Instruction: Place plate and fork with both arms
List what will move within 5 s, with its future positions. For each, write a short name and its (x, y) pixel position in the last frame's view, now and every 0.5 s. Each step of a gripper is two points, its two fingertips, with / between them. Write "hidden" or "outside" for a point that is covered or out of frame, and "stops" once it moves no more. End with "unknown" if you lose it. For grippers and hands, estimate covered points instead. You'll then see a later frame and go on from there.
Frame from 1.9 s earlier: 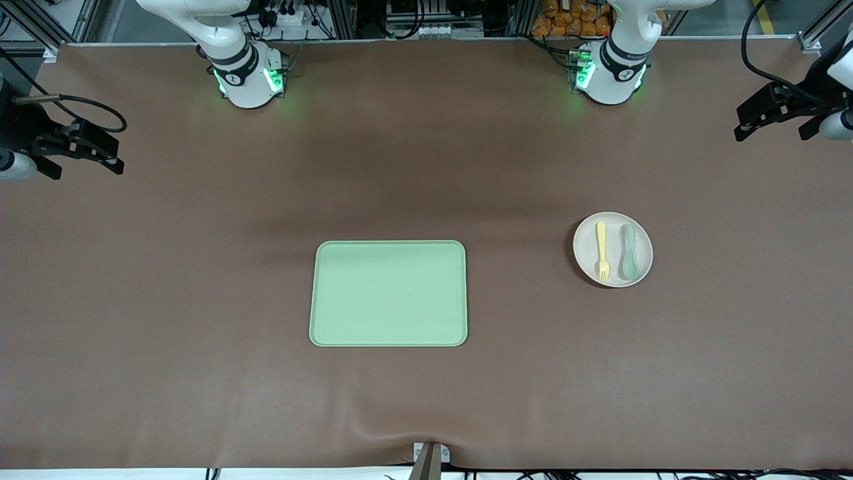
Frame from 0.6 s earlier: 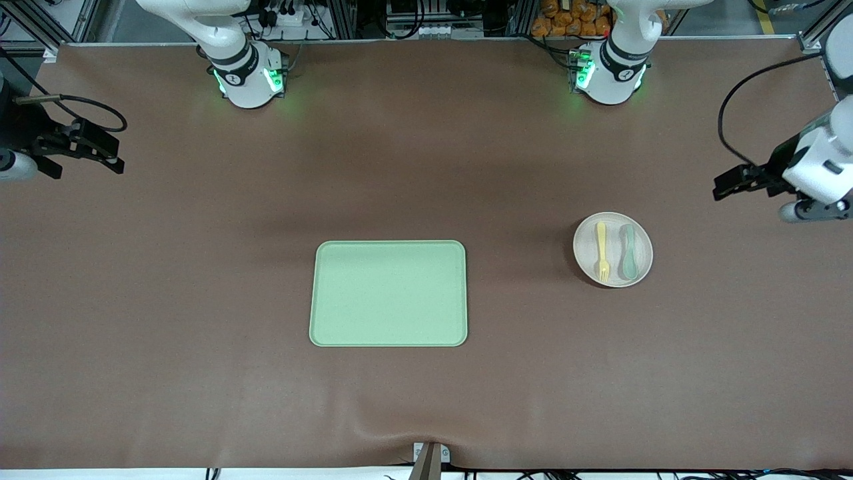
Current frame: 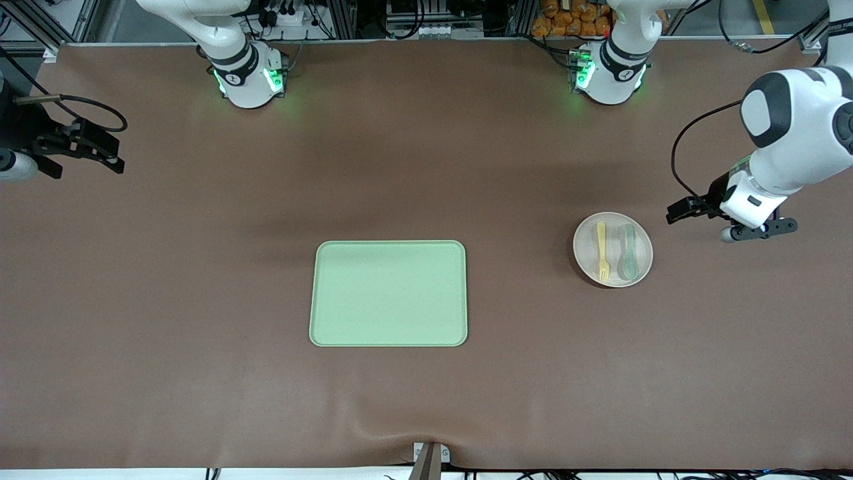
round beige plate: (613, 249) (613, 249) (613, 249) (613, 249) (613, 249) (613, 249) (613, 249) (612, 251) (610, 254) (596, 261) (581, 267)
yellow fork: (602, 252) (602, 252) (602, 252) (602, 252) (602, 252) (602, 252) (602, 252) (601, 252) (599, 256) (587, 264) (571, 270)
pale green spoon: (629, 252) (629, 252) (629, 252) (629, 252) (629, 252) (629, 252) (629, 252) (629, 253) (627, 256) (615, 264) (600, 270)
robot's left gripper: (670, 221)/(707, 215) (665, 230)/(700, 224) (661, 240)/(693, 236) (650, 246)/(672, 244) (642, 246)/(660, 245) (642, 248)/(655, 247) (643, 249)/(650, 248) (644, 250)/(647, 250) (642, 251)/(643, 251) (630, 257)/(631, 257) (615, 265)/(617, 265)

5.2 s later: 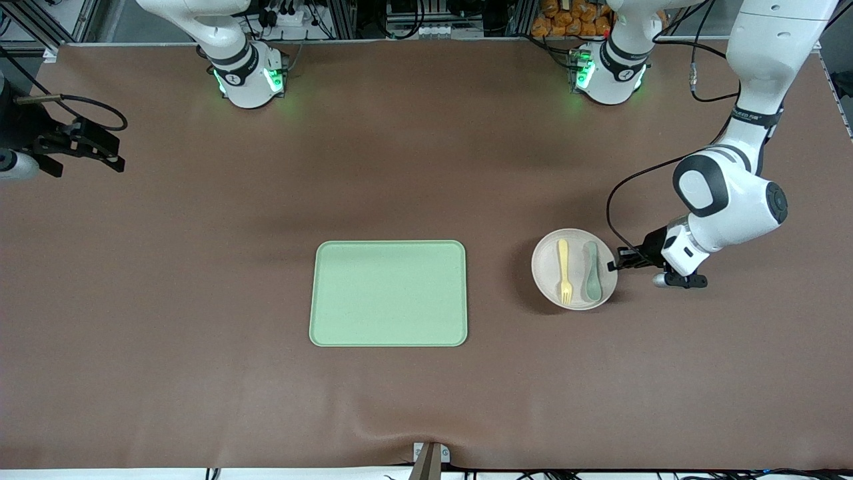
round beige plate: (574, 269) (531, 285) (489, 297) (455, 304) (436, 301) (428, 297) (423, 297) stops
yellow fork: (564, 272) (522, 286) (481, 299) (448, 306) (430, 302) (422, 299) (417, 298) stops
pale green spoon: (593, 272) (551, 286) (510, 297) (476, 303) (455, 301) (447, 299) (442, 298) stops
robot's left gripper: (609, 269)/(611, 269) (570, 281)/(571, 280) (520, 291)/(522, 290) (492, 299)/(494, 298) (471, 294)/(472, 294) (463, 293)/(464, 293) (457, 294)/(459, 294) (454, 293)/(456, 293) (444, 296)/(465, 295) (455, 300)/(488, 298) (539, 281)/(578, 279)
robot's right gripper: (69, 174)/(124, 168) (69, 173)/(124, 168) (69, 173)/(124, 168) (69, 173)/(124, 168) (68, 172)/(123, 167) (67, 173)/(122, 168) (69, 173)/(124, 168) (74, 173)/(128, 168) (85, 179)/(138, 173) (129, 190)/(178, 179) (190, 226)/(239, 215)

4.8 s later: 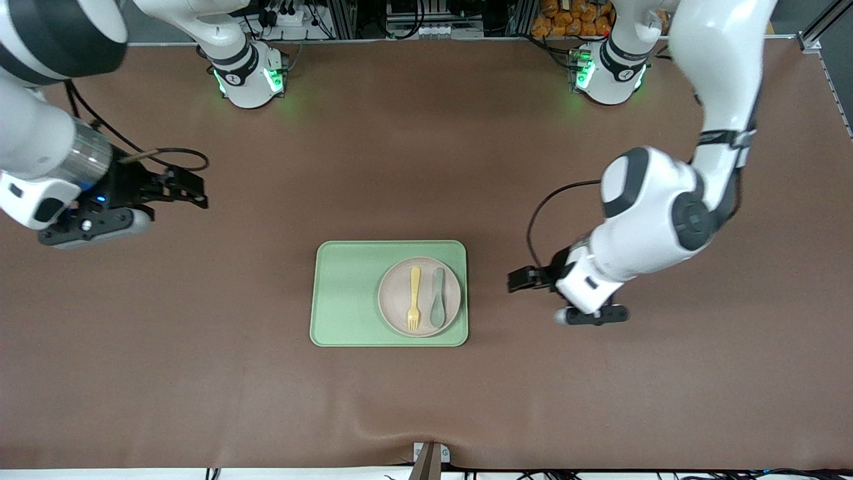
robot's left gripper: (510, 288)/(547, 287) (593, 267)/(635, 263) (656, 239)/(699, 231) (708, 219)/(753, 206) (722, 202)/(770, 190) (758, 186)/(810, 181) (752, 186)/(804, 182) (732, 185)/(785, 184) (737, 184)/(791, 182) (743, 181)/(797, 179) (743, 166)/(798, 164)
robot's right gripper: (159, 216)/(207, 204) (245, 255)/(292, 245) (338, 274)/(381, 268) (368, 298)/(404, 292) (391, 298)/(420, 292) (398, 291)/(420, 286) (399, 288)/(420, 283) (401, 286)/(420, 282) (404, 284)/(421, 280) (410, 282)/(419, 280) (411, 279)/(417, 278)

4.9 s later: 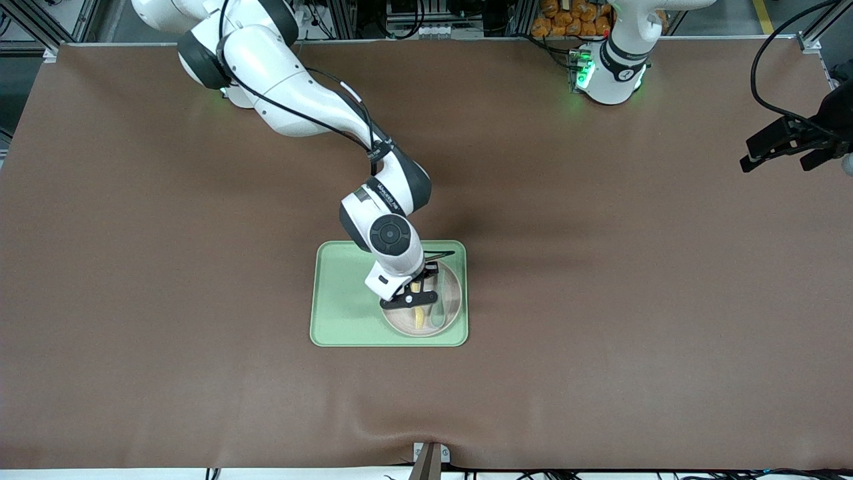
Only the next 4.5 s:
yellow fork: (418, 297) (398, 305) (364, 307) (351, 305) stops
robot's left gripper: (744, 168)/(799, 166) (732, 159)/(791, 157) (733, 153)/(792, 151) (735, 152)/(794, 150) (733, 155)/(791, 153) stops
robot's right gripper: (411, 280)/(418, 279) (397, 287)/(401, 286) (357, 291)/(360, 291) (348, 283)/(351, 282) (343, 284)/(358, 281) (304, 293)/(342, 289) (218, 288)/(260, 290) (134, 237)/(180, 240) (104, 187)/(152, 191) (101, 170)/(151, 173)

